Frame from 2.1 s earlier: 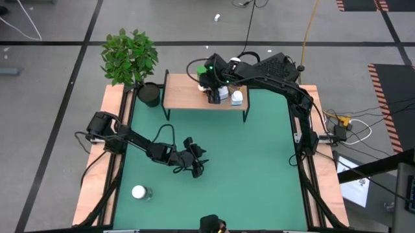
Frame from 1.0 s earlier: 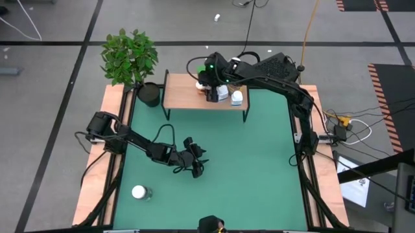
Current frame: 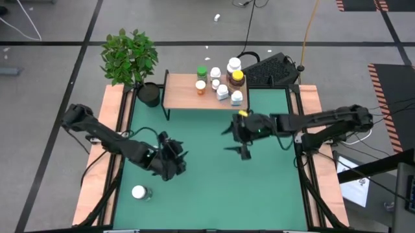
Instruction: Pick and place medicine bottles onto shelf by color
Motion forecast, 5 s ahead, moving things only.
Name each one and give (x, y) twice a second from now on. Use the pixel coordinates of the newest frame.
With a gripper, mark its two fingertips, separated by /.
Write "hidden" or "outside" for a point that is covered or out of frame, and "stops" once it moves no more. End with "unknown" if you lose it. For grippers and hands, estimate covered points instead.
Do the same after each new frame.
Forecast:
large green bottle with white cap: (142, 193) (142, 193) (142, 193) (142, 193) (142, 193) (142, 193) (142, 193) (142, 193) (142, 193) (142, 193) (151, 191)
robot's left gripper: (184, 142)/(189, 151) (164, 178)/(168, 186) (139, 194)/(147, 198) (142, 194)/(150, 199) (140, 194)/(150, 199) (140, 195)/(149, 199) (140, 194)/(149, 199) (134, 192)/(142, 196) (133, 188)/(146, 194) (134, 189)/(146, 195) (145, 186)/(151, 194)
robot's right gripper: (224, 147)/(221, 133) (231, 169)/(227, 157) (239, 178)/(233, 166) stops

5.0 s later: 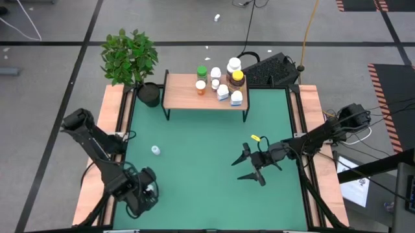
large green bottle with white cap: (151, 191) (187, 183) (206, 176) (212, 182) (215, 181) (216, 179) (217, 172) (217, 167) (214, 149) (209, 121) (203, 102)
robot's left gripper: (145, 186)/(151, 194) (182, 176)/(184, 186) (203, 167)/(201, 179) (211, 175)/(207, 187) (215, 174)/(211, 186) (215, 169)/(212, 183) (214, 160)/(216, 175) (216, 160)/(218, 171) (210, 147)/(213, 156) (207, 112)/(212, 121) (199, 90)/(205, 98)
robot's right gripper: (237, 178)/(232, 165) (224, 187)/(218, 175) (223, 188)/(217, 177) (221, 185)/(214, 171) (220, 192)/(213, 177) (217, 190)/(212, 180) (214, 178)/(213, 165) (213, 175)/(213, 162) (215, 165)/(218, 149) (225, 160)/(229, 144) (229, 156)/(234, 141)

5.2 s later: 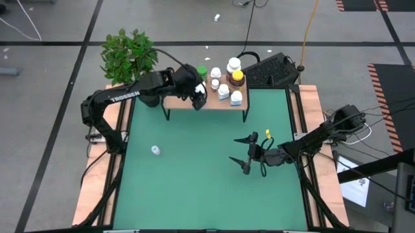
robot's left gripper: (197, 86)/(203, 94) (199, 84)/(206, 94) (189, 86)/(197, 97) (165, 136)/(173, 143) (149, 145)/(160, 152) (151, 147)/(159, 152) (153, 147)/(160, 152) (159, 150)/(164, 154) (173, 124)/(178, 128) (179, 87)/(184, 91) (181, 91)/(186, 94)

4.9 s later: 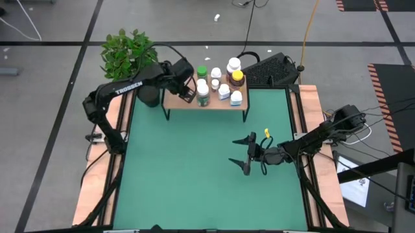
robot's left gripper: (181, 91)/(186, 94) (179, 90)/(188, 96) (174, 83)/(183, 91) (186, 121)/(193, 131) (183, 131)/(187, 140) (172, 131)/(174, 138) (172, 128)/(174, 134) (167, 125)/(169, 131) (162, 125)/(164, 131) stops
robot's right gripper: (229, 158)/(232, 142) (229, 158)/(232, 142) (229, 163)/(231, 146) (237, 166)/(235, 149) (245, 150)/(244, 145) (255, 144)/(255, 144) (256, 136)/(256, 135) (260, 137)/(260, 137) (262, 138)/(262, 138) (263, 132)/(263, 132) (263, 131)/(263, 131)

